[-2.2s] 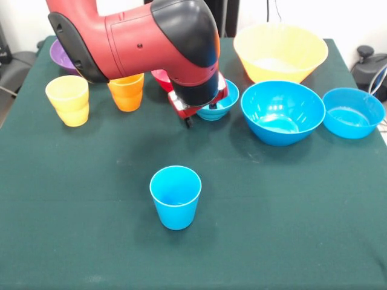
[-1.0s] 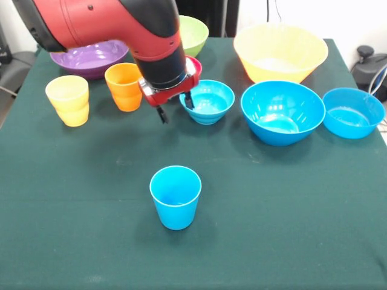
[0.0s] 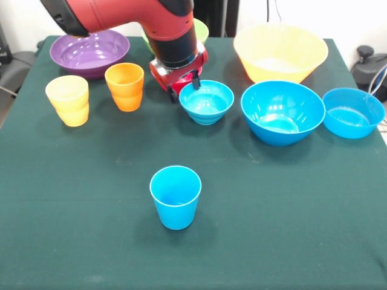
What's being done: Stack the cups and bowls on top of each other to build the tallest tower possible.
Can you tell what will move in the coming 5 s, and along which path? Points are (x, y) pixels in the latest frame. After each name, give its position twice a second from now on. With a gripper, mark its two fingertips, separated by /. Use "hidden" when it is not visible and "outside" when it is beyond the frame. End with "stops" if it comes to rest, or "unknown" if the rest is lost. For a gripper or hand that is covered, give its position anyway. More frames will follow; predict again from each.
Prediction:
small light blue bowl: (206, 101) (207, 102) (207, 102) (208, 102) (208, 102) (208, 102) (208, 102) (208, 101) (209, 101) (212, 103) (221, 102)
gripper: (196, 89)/(179, 99) (200, 92)/(184, 102) (200, 92)/(184, 102) (200, 93)/(185, 103) (201, 93)/(185, 103) (200, 94)/(184, 104) (197, 99)/(180, 109) (191, 105)/(180, 111) (191, 109)/(191, 109) (193, 109)/(193, 109) (202, 108)/(202, 108)

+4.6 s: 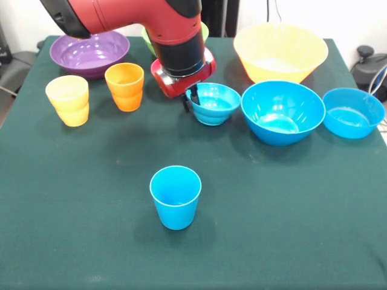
small light blue bowl: (213, 103) (223, 102) (221, 110) (211, 117) (205, 77) (200, 38) (202, 58) (215, 105) (246, 133) (266, 143) (267, 147)
large blue bowl: (282, 112) (285, 118) stops
gripper: (196, 108)/(196, 108) (205, 108)/(205, 108) (201, 110)/(201, 110) (182, 131)/(182, 131) (177, 95)/(177, 95) (167, 38)/(167, 38) (164, 61)/(164, 61) (175, 117)/(175, 117) (215, 153)/(215, 153) (236, 163)/(236, 163) (234, 166)/(234, 166)

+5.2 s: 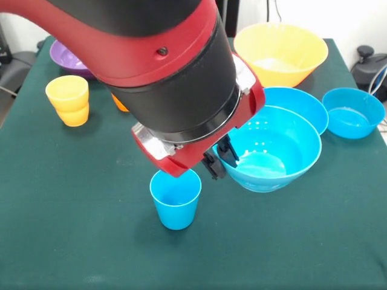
small light blue bowl: (266, 147) (247, 147) (216, 147) (174, 149) (170, 150) (178, 152) (182, 154) (181, 154) (181, 153) (181, 154) (184, 157)
gripper: (231, 167)/(231, 167) (216, 168)/(216, 168) (189, 169)/(189, 169) (142, 170)/(142, 170) (140, 171)/(140, 171) (148, 174)/(148, 174) (153, 177)/(153, 177) (153, 177)/(153, 177) (153, 177)/(153, 177) (154, 178)/(154, 178) (158, 181)/(158, 181)

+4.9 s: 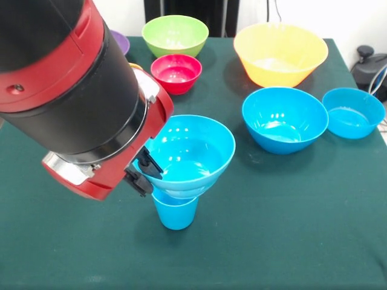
small light blue bowl: (183, 156) (186, 159) (186, 161) (185, 162) (176, 163) (158, 164) (147, 164) (149, 163) (160, 156) (164, 152) (163, 149)
gripper: (158, 181)/(158, 181) (162, 185)/(162, 185) (161, 186)/(161, 186) (160, 186)/(160, 186) (149, 187)/(149, 187) (126, 188)/(126, 188) (116, 188)/(116, 188) (133, 184)/(133, 184) (146, 178)/(146, 178) (148, 174)/(148, 174) (148, 171)/(148, 171)

